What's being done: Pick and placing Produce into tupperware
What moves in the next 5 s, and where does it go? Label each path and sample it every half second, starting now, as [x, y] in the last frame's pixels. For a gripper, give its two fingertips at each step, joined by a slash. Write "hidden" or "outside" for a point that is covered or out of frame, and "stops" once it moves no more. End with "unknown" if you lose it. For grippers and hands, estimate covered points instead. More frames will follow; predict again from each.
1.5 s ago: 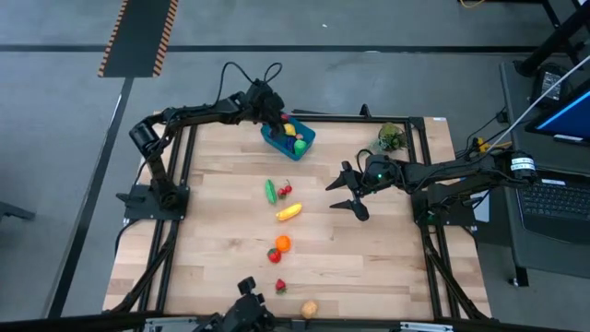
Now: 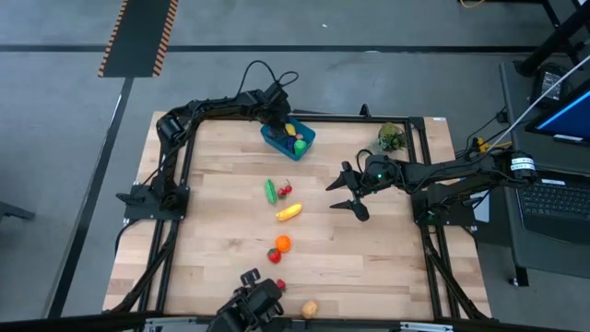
robot's left gripper: [279, 121]/[282, 128] [281, 123]/[284, 130] [288, 127]/[290, 134] [275, 153]/[276, 162] [271, 173]/[270, 182] [272, 178]/[272, 186] [281, 196]/[280, 203] [288, 206]/[287, 213] [290, 210]/[290, 217] stops

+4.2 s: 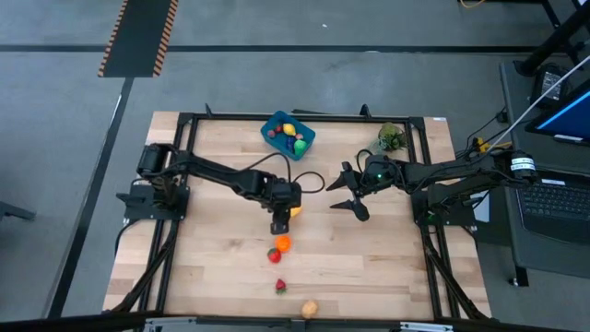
robot's left gripper: [289, 209]/[289, 216] [289, 210]/[290, 217] [290, 211]/[291, 218] [290, 211]/[291, 218] [290, 210]/[291, 220] [290, 208]/[291, 221] [289, 208]/[291, 221] [288, 207]/[290, 219] [288, 209]/[289, 216] [287, 205]/[287, 212] [284, 186]/[284, 194]

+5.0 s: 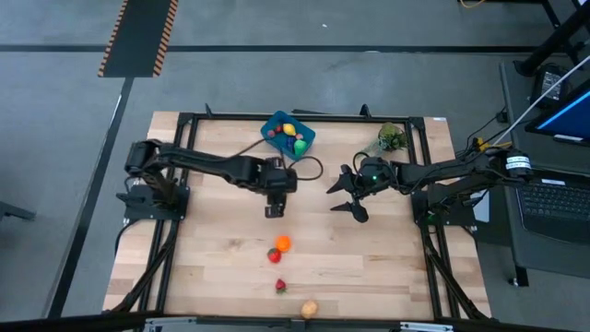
yellow banana: hidden [271, 190] [275, 186] [278, 179] [278, 170] [272, 152] [271, 138] [275, 129] [279, 120] stops
robot's left gripper: [284, 186]/[284, 194] [272, 186]/[274, 194] [280, 186]/[280, 194] [284, 178]/[283, 186] [284, 172]/[283, 180] [275, 148]/[279, 154] [269, 139]/[273, 145] [268, 134]/[273, 139] [280, 120]/[284, 126] [281, 116]/[285, 122] [274, 120]/[277, 127]

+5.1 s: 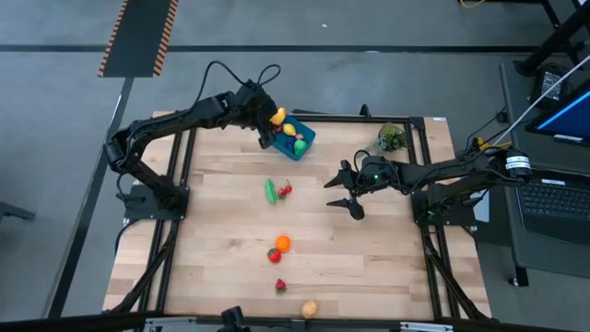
yellow banana: [277, 117] [279, 123] [287, 125] [286, 126] [286, 127] [285, 130] [284, 134] [281, 136] [277, 137] stops
robot's left gripper: [275, 119]/[278, 126] [276, 126]/[278, 133] [285, 127]/[286, 134] [283, 128]/[284, 135] [284, 129]/[284, 135] [283, 130]/[283, 136] [283, 135]/[283, 141] [283, 135]/[282, 142] [283, 134]/[282, 145] [285, 127]/[285, 138] [285, 132]/[284, 142]

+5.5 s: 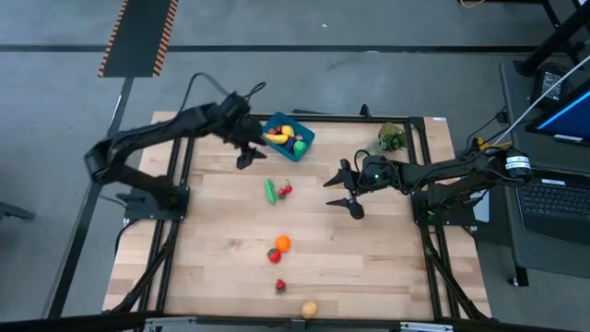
red strawberry: [281, 194] [281, 194] [281, 194] [281, 194] [281, 194] [281, 194] [288, 191] [297, 188] [304, 178] [309, 172] [309, 172]
red cherry: [289, 188] [289, 188] [289, 188] [289, 188] [289, 188] [289, 188] [294, 184] [302, 178] [318, 170] [331, 166] [338, 171]
robot's left gripper: [266, 146]/[266, 157] [253, 167]/[251, 180] [254, 178]/[251, 190] [261, 182]/[258, 195] [272, 186]/[266, 196] [274, 186]/[266, 193] [275, 185]/[268, 191] [274, 188]/[268, 193] [274, 189]/[269, 194] [275, 195]/[270, 200] [277, 194]/[272, 200]

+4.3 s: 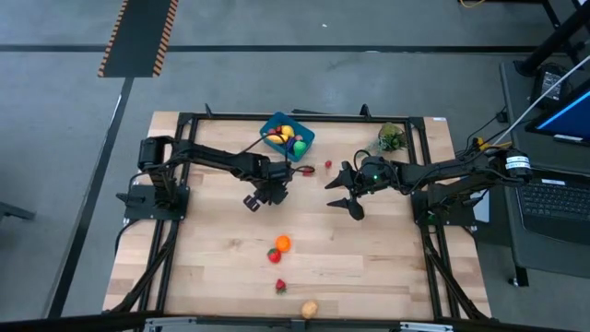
green cucumber: hidden hidden [281, 196] [283, 197] [284, 197] [280, 188] [274, 178] [272, 174] [271, 174] [271, 171] [269, 159]
red cherry: [328, 164] [335, 169] stops
robot's left gripper: [275, 194]/[270, 199] [275, 195]/[271, 200] [278, 195]/[274, 201] [280, 196]/[276, 202] [281, 196]/[278, 201] [276, 185]/[273, 191] [273, 173]/[271, 180] [259, 175]/[258, 182] [268, 178]/[267, 185] [273, 170]/[272, 177] [270, 168]/[269, 175]

